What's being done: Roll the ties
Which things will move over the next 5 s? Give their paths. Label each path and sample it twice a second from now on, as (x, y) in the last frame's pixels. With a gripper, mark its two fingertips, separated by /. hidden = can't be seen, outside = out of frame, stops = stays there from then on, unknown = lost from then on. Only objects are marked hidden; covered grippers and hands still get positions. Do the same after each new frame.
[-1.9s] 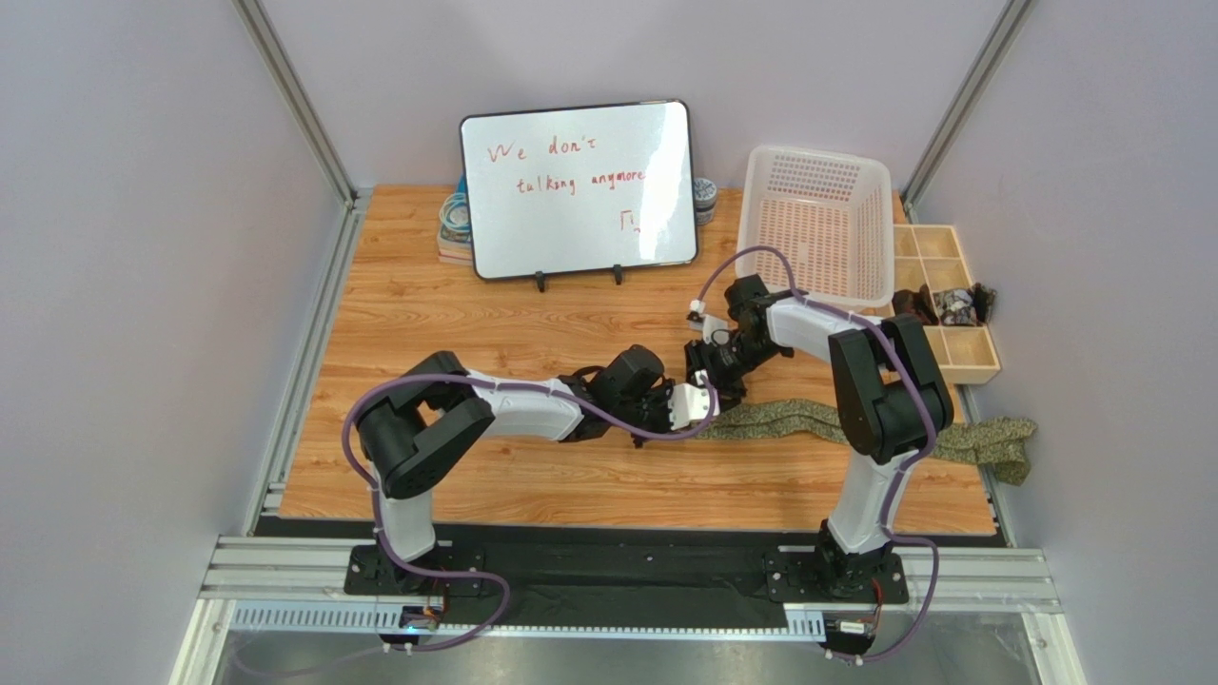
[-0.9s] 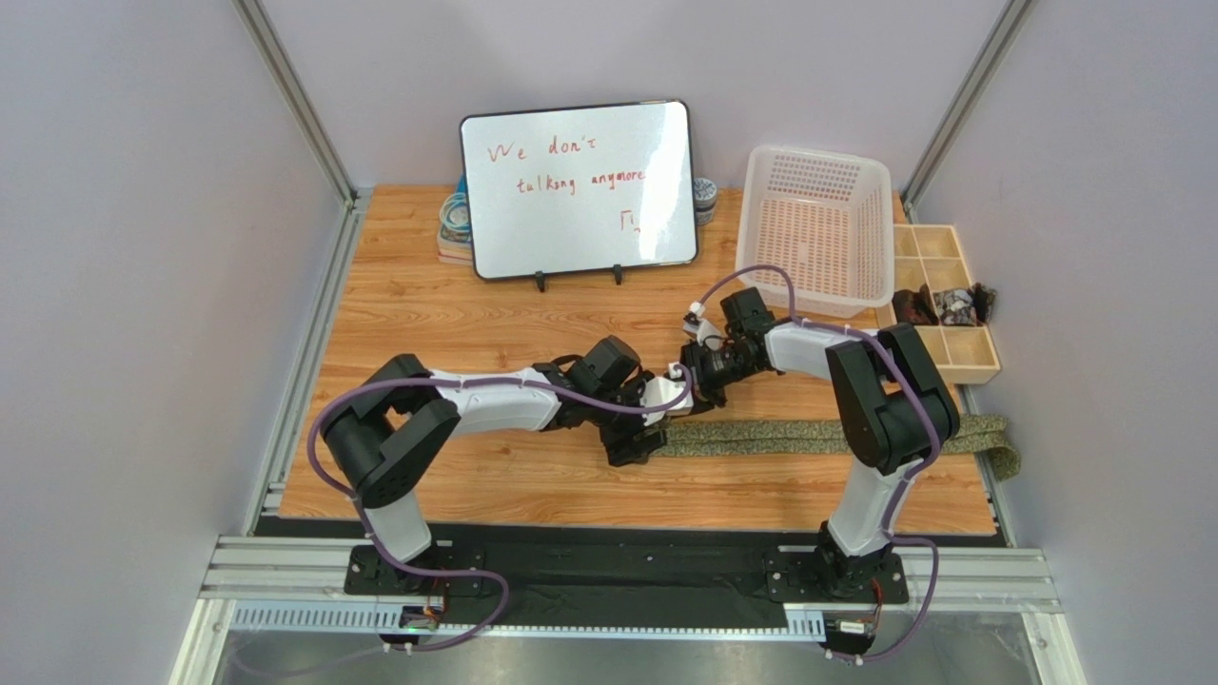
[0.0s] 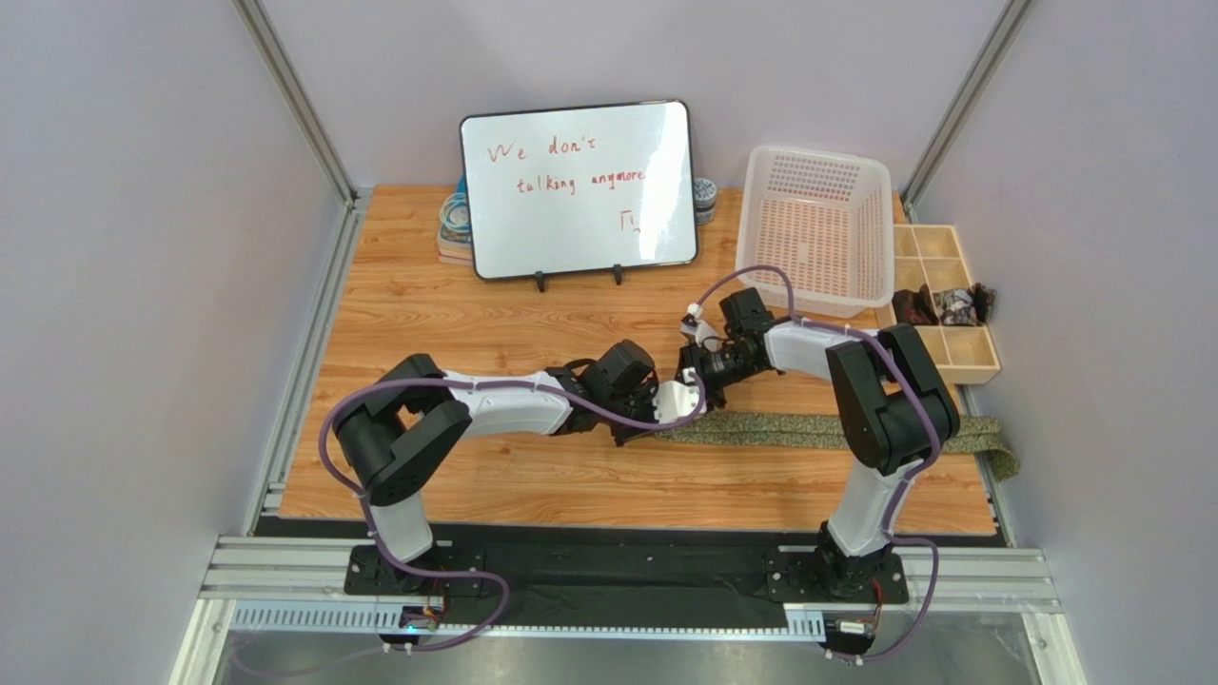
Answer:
robot's right gripper: (659, 418)/(659, 418) (705, 379)/(718, 383) (794, 408)/(804, 404) (808, 426)/(812, 424) (781, 396)/(797, 393) (684, 402)/(697, 413) (661, 411)/(671, 418) (666, 417)/(666, 417) stops

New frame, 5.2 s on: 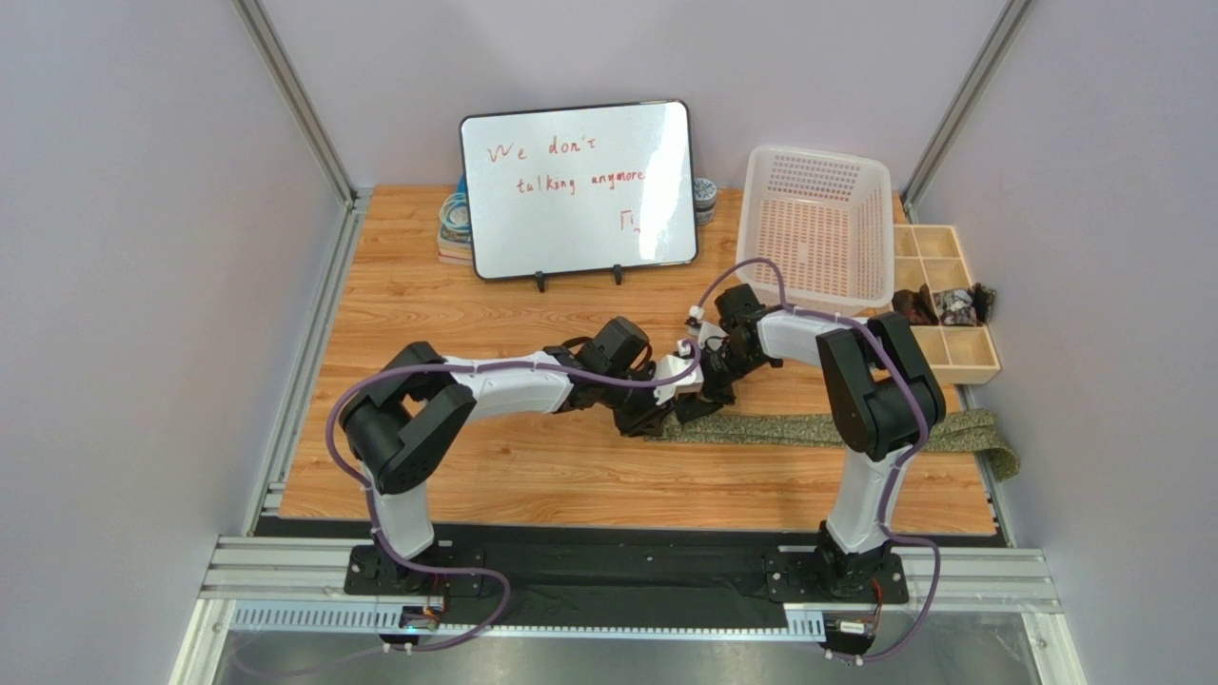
robot's left gripper: (658, 423)/(661, 435) (662, 423)/(664, 433) (662, 422)/(664, 432) (662, 421)/(664, 435) (647, 414)/(652, 444) (646, 419)/(648, 435) (656, 425)/(658, 439) (668, 424)/(670, 438) (668, 424)/(669, 430) (644, 420)/(651, 455) (636, 418)/(646, 458)
robot's right gripper: (673, 422)/(673, 422) (675, 414)/(683, 418) (681, 403)/(701, 411) (685, 428)/(691, 430) (686, 431)/(686, 431) (685, 432)/(685, 432) (681, 435)/(681, 435) (679, 436)/(679, 436) (678, 435)/(678, 435) (678, 435)/(678, 435) (664, 439)/(664, 439)

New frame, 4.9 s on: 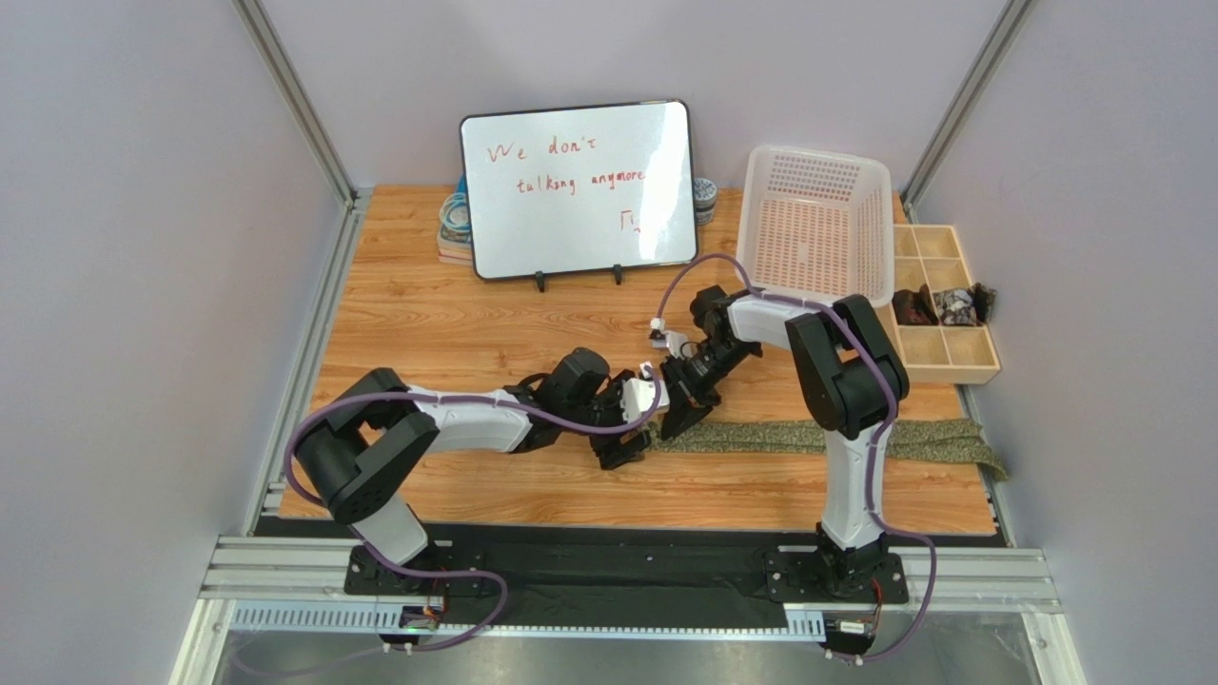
robot's left gripper: (635, 418)/(644, 457) (650, 428)/(653, 446) (649, 431)/(651, 439) (649, 431)/(651, 438) (646, 424)/(650, 441) (636, 426)/(639, 442) (654, 422)/(657, 435) stops
robot's right gripper: (666, 438)/(666, 438) (664, 439)/(664, 439) (676, 413)/(683, 414) (665, 422)/(678, 424) (673, 435)/(673, 435) (672, 437)/(672, 437) (671, 439)/(671, 439) (675, 439)/(675, 439) (675, 433)/(682, 435) (675, 411)/(691, 416) (695, 432)/(695, 432)

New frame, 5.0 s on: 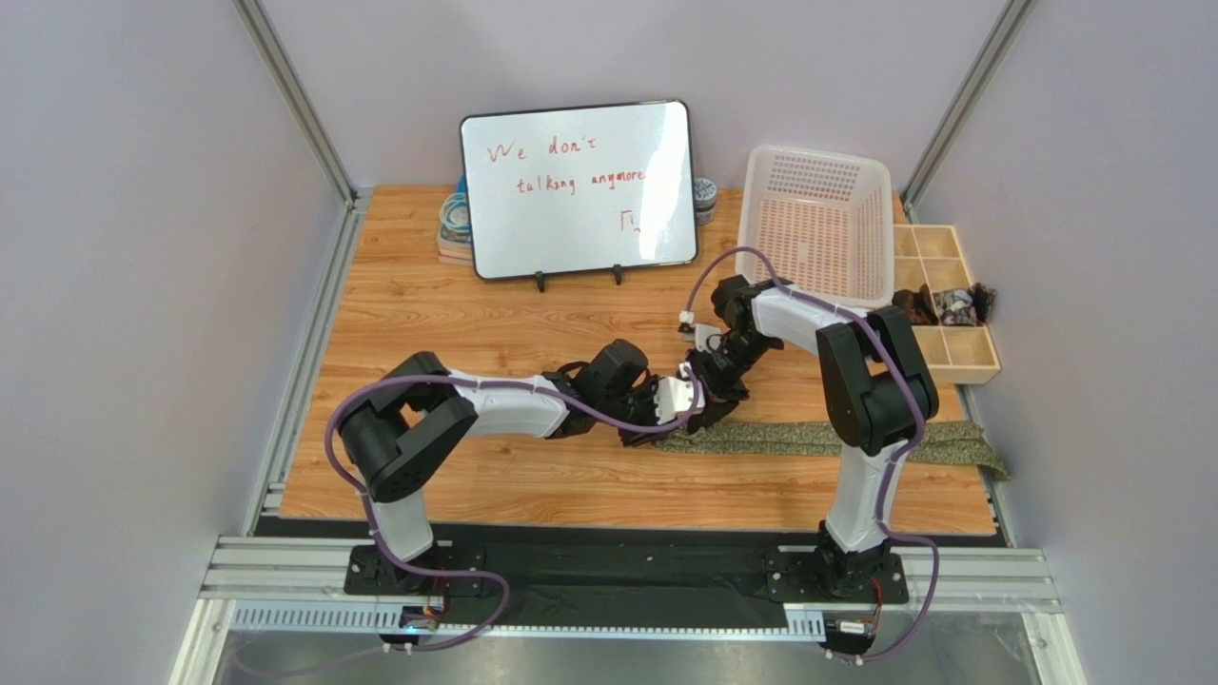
robot's left gripper: (662, 421)/(664, 437) (641, 422)/(646, 454) (659, 413)/(666, 450) (659, 427)/(661, 436) (658, 426)/(660, 438) (636, 418)/(641, 450) (643, 421)/(647, 442) (655, 416)/(658, 438) (677, 416)/(680, 435) stops

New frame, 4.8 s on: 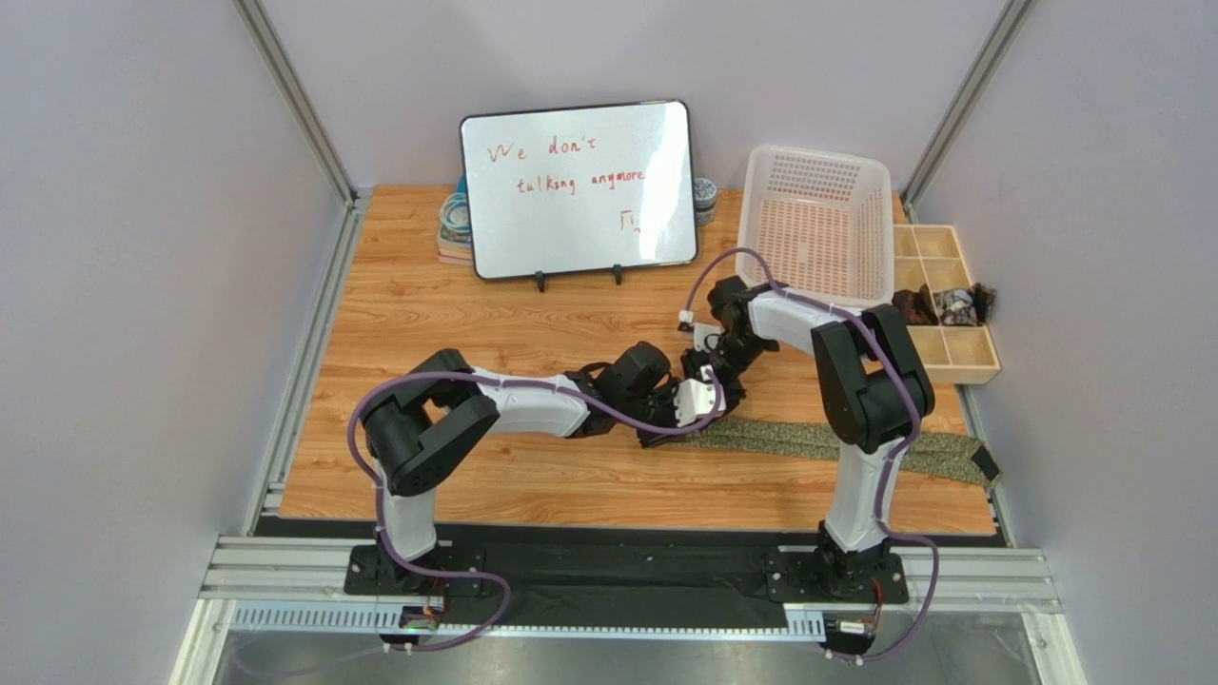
robot's left gripper: (680, 425)/(682, 438) (680, 426)/(682, 438) (679, 426)/(681, 437) (672, 421)/(675, 444) (652, 411)/(657, 449) (674, 408)/(682, 444) (681, 422)/(684, 437) (677, 421)/(679, 437) (648, 410)/(655, 441) (661, 417)/(665, 442) (666, 416)/(669, 442)

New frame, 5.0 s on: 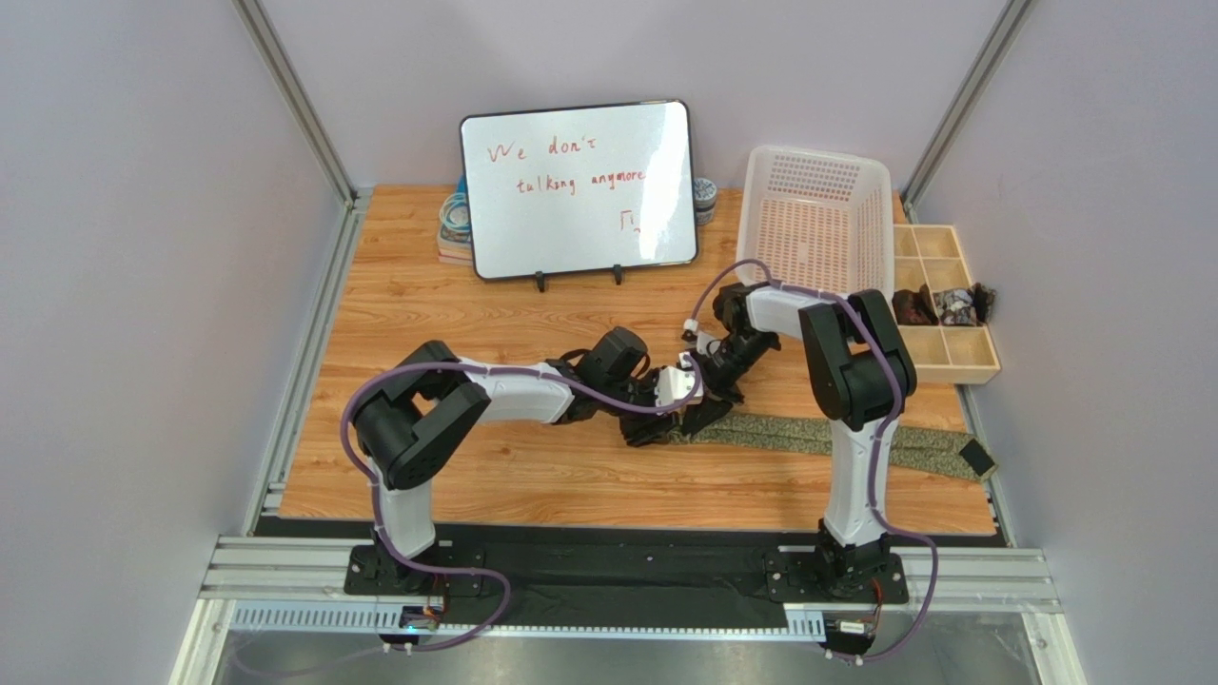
robot's right gripper: (687, 435)/(687, 435) (671, 427)/(671, 427) (672, 415)/(683, 418) (661, 414)/(678, 419) (659, 420)/(664, 422) (665, 421)/(665, 421) (672, 422)/(672, 422) (690, 431)/(690, 431) stops

